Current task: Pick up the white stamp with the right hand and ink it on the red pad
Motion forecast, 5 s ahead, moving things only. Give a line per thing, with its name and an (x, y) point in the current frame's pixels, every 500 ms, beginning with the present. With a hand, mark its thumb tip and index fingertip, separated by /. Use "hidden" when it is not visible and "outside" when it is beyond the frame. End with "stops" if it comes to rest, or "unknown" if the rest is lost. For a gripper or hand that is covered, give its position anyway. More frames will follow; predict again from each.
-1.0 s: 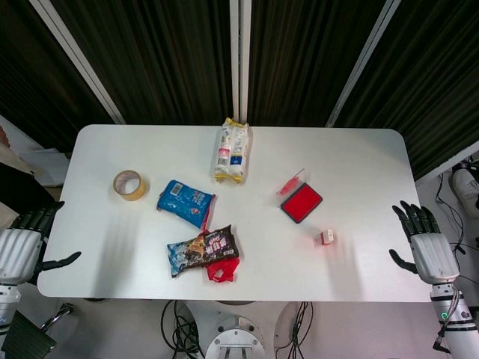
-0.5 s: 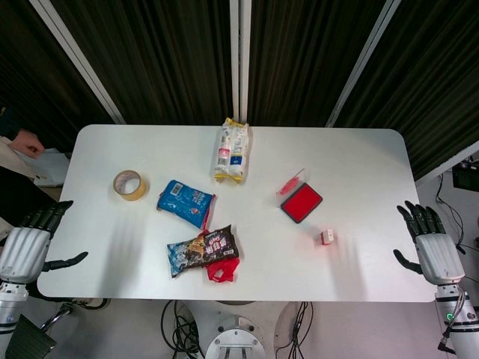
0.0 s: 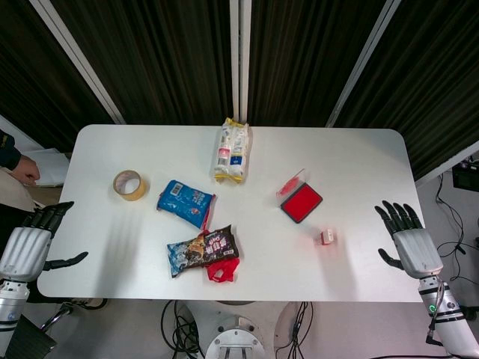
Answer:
right robot hand: (379, 250)/(376, 206) (348, 262)/(332, 225) (332, 266)/(311, 235) (336, 266)/(317, 234) (338, 266)/(319, 235) (342, 266)/(323, 234) (345, 262)/(327, 230) (344, 253)/(330, 225) (338, 247)/(328, 228) (336, 246)/(327, 230) (334, 245)/(327, 232)
human hand: (38, 178)/(34, 185) (47, 175)/(40, 182) (43, 143)/(38, 149) (35, 147)/(30, 154) (45, 186)/(45, 194) (44, 196)/(39, 204) (39, 175)/(34, 182) (40, 183)/(32, 190) (36, 195)/(28, 201) (34, 184)/(28, 190) (37, 178)/(31, 185)

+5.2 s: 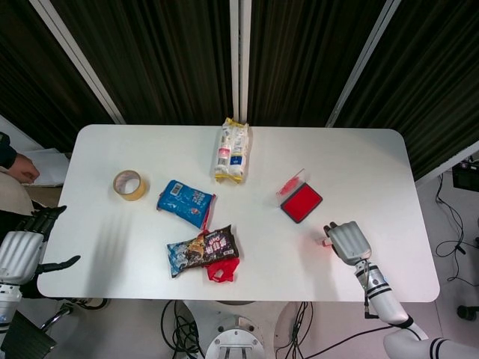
small white stamp: (330, 240) (330, 239) (321, 222) (309, 210) (300, 202) (303, 204) (318, 218) (325, 235) (325, 238) stops
right robot hand: (333, 245)/(327, 233) (332, 244)/(327, 233) (323, 226)/(318, 214) (312, 215)/(306, 203) (302, 207)/(297, 195) (305, 209)/(300, 198) (319, 223)/(315, 212) (328, 240)/(323, 230) (327, 242)/(323, 233) (326, 242)/(321, 234) (326, 243)/(315, 228)
human hand: (38, 175)/(32, 182) (33, 197)/(26, 203) (16, 172)/(12, 180) (24, 162)/(19, 170) (34, 162)/(27, 172) (28, 194)/(18, 204) (20, 223)/(11, 232) (12, 226)/(5, 235) (14, 224)/(5, 237) (18, 221)/(6, 238) (20, 219)/(7, 234)

